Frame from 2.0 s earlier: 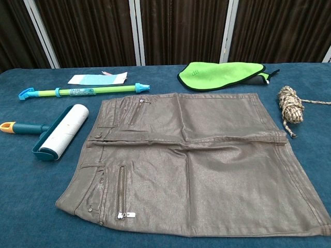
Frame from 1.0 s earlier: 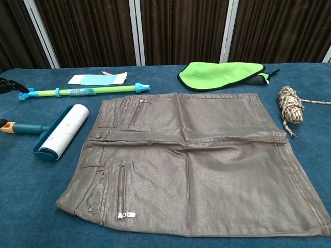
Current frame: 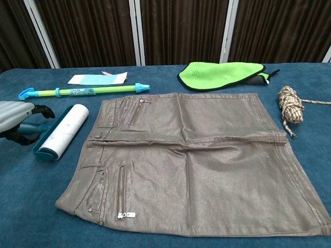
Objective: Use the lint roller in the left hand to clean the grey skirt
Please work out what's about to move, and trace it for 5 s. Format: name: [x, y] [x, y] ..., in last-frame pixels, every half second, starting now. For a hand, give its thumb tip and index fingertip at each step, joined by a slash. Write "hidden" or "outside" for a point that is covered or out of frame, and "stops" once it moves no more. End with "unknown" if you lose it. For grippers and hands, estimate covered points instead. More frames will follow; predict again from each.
teal lint roller with white roll: [54, 131] [56, 127] [66, 114] [107, 109] [158, 137] [161, 141] [128, 127] [115, 122] [145, 138] [175, 157] [190, 165]
left robot hand: [39, 135]/[54, 117] [41, 133]/[52, 118] [51, 117]/[63, 105] [91, 104]/[105, 95] [142, 127]/[155, 120] [146, 131]/[158, 126] [113, 118]/[125, 113] [100, 114]/[112, 109] [130, 127]/[143, 123] [163, 145]/[175, 142] [181, 152]/[193, 148]

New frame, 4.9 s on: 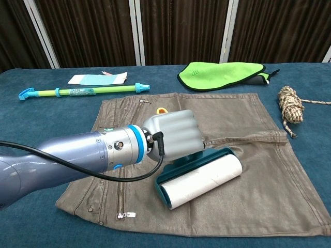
teal lint roller with white roll: [192, 167] [178, 157] [132, 129] [116, 127] [146, 145] [168, 161] [173, 164] [148, 147] [109, 129] [77, 125] [58, 130]
left robot hand: [184, 154]/[197, 150] [169, 144]/[181, 140] [123, 117]/[136, 114] [106, 114]/[119, 112] [139, 132]/[151, 129] [162, 148]/[175, 145] [168, 151]/[180, 147] [141, 135]/[154, 131] [102, 118]/[115, 114] [68, 115]/[81, 111] [36, 127]/[65, 109]

